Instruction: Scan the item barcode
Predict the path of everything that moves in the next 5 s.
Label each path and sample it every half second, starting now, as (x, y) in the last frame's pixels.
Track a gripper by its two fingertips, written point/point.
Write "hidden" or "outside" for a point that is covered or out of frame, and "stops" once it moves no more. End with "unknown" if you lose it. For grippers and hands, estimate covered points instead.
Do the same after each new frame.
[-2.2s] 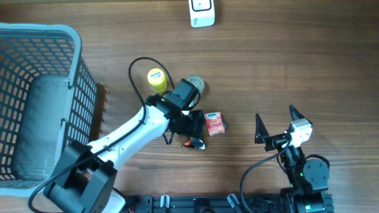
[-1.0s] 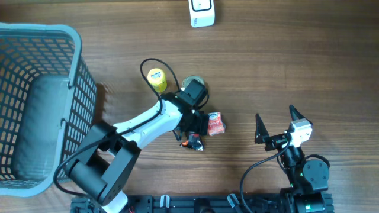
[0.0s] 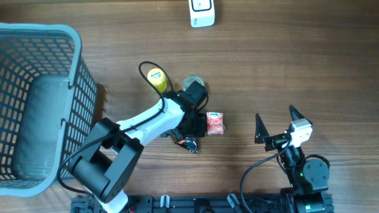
black and red snack packet: (191, 132) (189, 130) (187, 128) (189, 128) (195, 113) (204, 76) (214, 43) (216, 21) (206, 21) (200, 14) (194, 8)
robot's left gripper: (172, 132)/(199, 133) (177, 129)/(196, 129) (180, 132)/(189, 131) (183, 134)/(189, 133) (194, 119)/(201, 118) (202, 76)/(208, 73) (217, 47)/(219, 42) (221, 19)/(219, 18) (210, 19)/(207, 26) (207, 12)/(205, 21) outside/(200, 11)

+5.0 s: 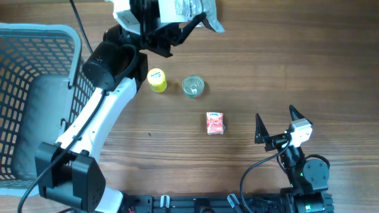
black and red snack packet: (194, 8) (191, 7) (193, 13) (214, 3) (207, 4) (209, 2) (194, 46) stops
robot's left gripper: outside/(200, 11) outside/(199, 8) (203, 5)/(204, 18) outside outside (199, 5)/(202, 3) (193, 16)/(196, 14) (183, 33)/(211, 28) (156, 32)/(187, 25) (109, 8)/outside (39, 36)/(91, 23)
robot's right gripper: (257, 114)/(288, 106) (257, 114)/(288, 106) (257, 114)/(288, 106) (257, 114)/(288, 106) (257, 114)/(288, 106) (257, 114)/(288, 106) (257, 114)/(288, 106) (257, 114)/(288, 106) (257, 114)/(288, 106) (268, 110)/(302, 105) (266, 109)/(293, 101)

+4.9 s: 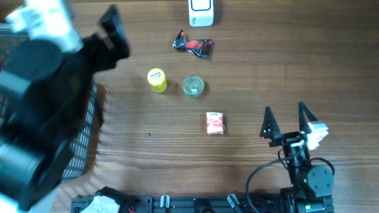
robot's left gripper: (59, 25)/(108, 13) (23, 68)/(76, 53) (18, 80)/(71, 63) (23, 83)/(73, 64) (26, 86)/(75, 66) (30, 92)/(78, 72) (30, 92)/(77, 72) (30, 92)/(77, 72) (31, 94)/(77, 73) stops
robot's right gripper: (268, 107)/(298, 102) (255, 89)/(282, 83) (224, 42)/(250, 40) (213, 47)/(238, 31) (195, 61)/(213, 42) (188, 47)/(203, 25) (180, 39)/(196, 18) (181, 54)/(196, 36) (179, 51)/(194, 32) (180, 54)/(191, 39) (185, 51)/(190, 45)

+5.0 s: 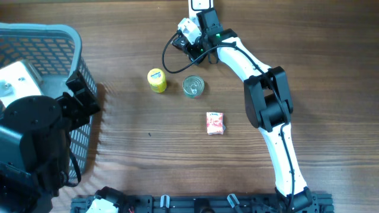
black and red snack packet: (190, 47) (190, 47) (191, 43) (187, 17) hidden hidden hidden hidden hidden hidden hidden
robot's left gripper: (31, 96)/(78, 75) (31, 96)/(78, 75) (31, 97)/(78, 76) (32, 102)/(78, 80) (39, 97)/(84, 77) (41, 96)/(86, 77) (41, 97)/(86, 77) (41, 99)/(86, 80) (39, 102)/(85, 83) (39, 103)/(85, 83) (43, 99)/(88, 80)
robot's right gripper: (185, 51)/(190, 45) (186, 50)/(190, 45) (187, 44)/(192, 39) (180, 19)/(186, 13) outside outside outside outside outside (279, 5)/(289, 1) outside

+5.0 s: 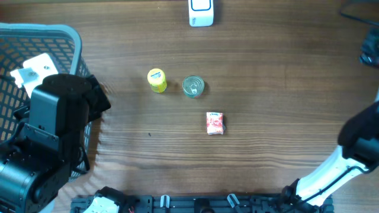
robot's left gripper: (43, 99)/(88, 80) (43, 97)/(89, 78) (47, 95)/(91, 76) (47, 95)/(91, 76) (57, 94)/(101, 78) (121, 93)/(157, 98) (80, 100)/(126, 105) (67, 105)/(114, 105) (49, 109)/(97, 99) (39, 112)/(86, 96) (35, 115)/(82, 97)
robot's right gripper: outside outside outside outside (324, 38)/(351, 49) (318, 48)/(346, 58) (296, 70)/(318, 88) (242, 81)/(265, 71) (229, 109)/(241, 91) (214, 114)/(226, 94) (218, 123)/(228, 106)

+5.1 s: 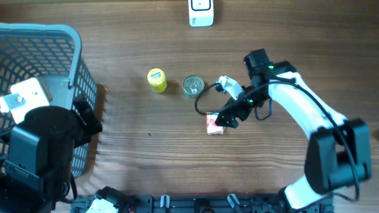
robot's right gripper: (217, 123)/(228, 108) (211, 124)/(229, 123) (190, 126)/(216, 128) (206, 127)/(221, 125) (202, 123)/(220, 109) (202, 120)/(220, 105) (207, 121)/(217, 114) (199, 108)/(205, 95) (208, 116)/(218, 92) (197, 124)/(216, 105) (188, 131)/(213, 120)

